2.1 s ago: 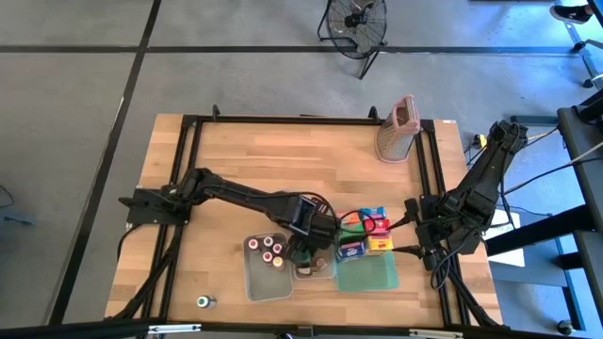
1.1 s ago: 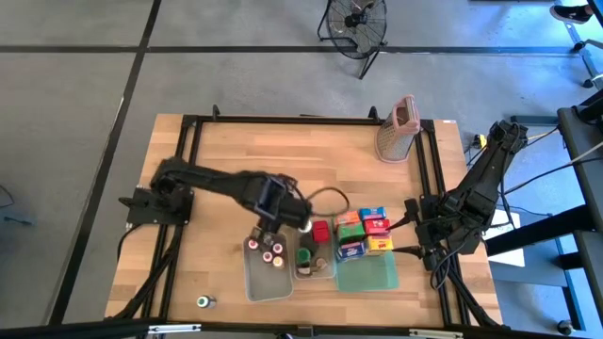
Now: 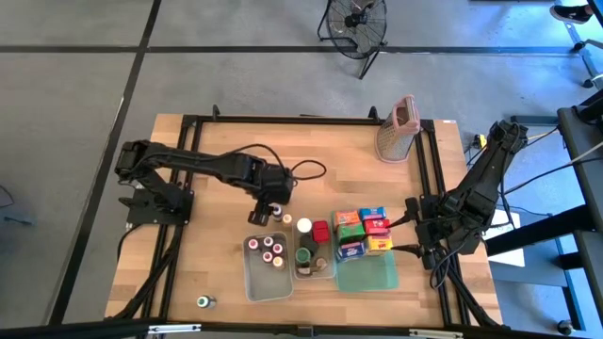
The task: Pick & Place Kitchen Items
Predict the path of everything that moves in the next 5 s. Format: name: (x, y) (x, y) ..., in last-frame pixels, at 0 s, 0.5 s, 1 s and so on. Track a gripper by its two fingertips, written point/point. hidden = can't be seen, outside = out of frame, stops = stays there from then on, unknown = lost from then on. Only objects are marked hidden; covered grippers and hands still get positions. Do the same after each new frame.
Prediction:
robot's left gripper: (278, 197)/(274, 210) (277, 200)/(274, 212) (281, 203)/(277, 215) (280, 206)/(277, 217) (281, 206)/(278, 215) (282, 206)/(279, 214) (280, 199)/(277, 208) (268, 208)/(266, 219) (264, 247)/(260, 260) (260, 269)/(256, 281) (266, 268)/(262, 280)

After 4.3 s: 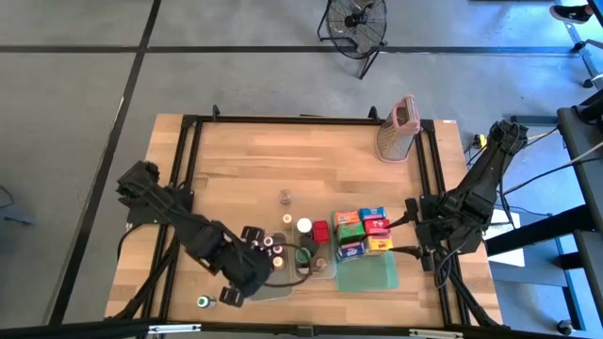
robot's left gripper: (260, 264)/(257, 277) (263, 269)/(260, 280) (275, 272)/(271, 283) (283, 272)/(279, 282) (284, 274)/(279, 285) (286, 273)/(281, 286) (286, 272)/(281, 285) (290, 251)/(284, 263) (292, 236)/(287, 250) (293, 236)/(288, 257) (268, 251)/(262, 274)

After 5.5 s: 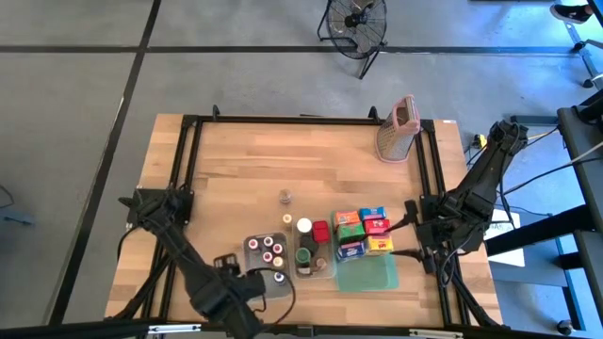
small bottle with green-and-white cap: hidden hidden (206, 301) (206, 301) (206, 301) (206, 301) (206, 301) (207, 301) hidden (239, 297) hidden
robot's left gripper: (237, 280)/(241, 306) (205, 303)/(218, 325) (195, 306)/(208, 327) (189, 288)/(204, 306) (194, 292)/(209, 310) (197, 295)/(211, 311) (201, 295)/(213, 311) (203, 297)/(212, 310) (205, 299)/(209, 308) (219, 311)/(222, 322) (244, 266)/(245, 278)
robot's right gripper: (390, 252)/(384, 232) (384, 262)/(379, 242) (380, 270)/(374, 249) (380, 271)/(374, 250) (375, 265)/(370, 244) stops

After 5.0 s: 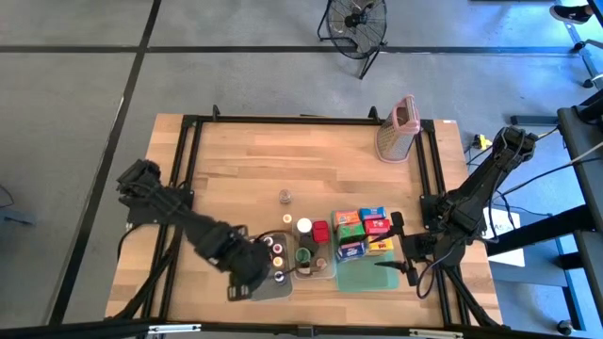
robot's left gripper: (244, 266)/(245, 278) (253, 255)/(253, 266) (252, 254)/(253, 264) (257, 252)/(257, 262) (256, 251)/(257, 266) (258, 250)/(260, 268) (254, 245)/(256, 263) (272, 204)/(271, 223) (289, 199)/(286, 217) (292, 207)/(288, 224) (292, 207)/(287, 224)

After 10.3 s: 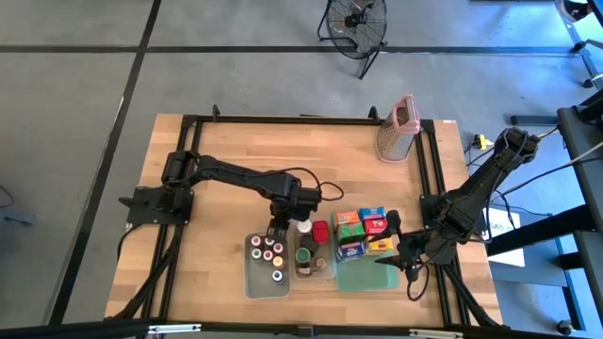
robot's left gripper: (286, 218)/(283, 227) (286, 211)/(284, 220) (296, 215)/(293, 225) (298, 257)/(292, 268) (271, 269)/(268, 281) (261, 268)/(259, 279) (262, 267)/(260, 278) (268, 266)/(266, 277) (268, 265)/(266, 276) (270, 264)/(267, 276) (272, 260)/(268, 277)

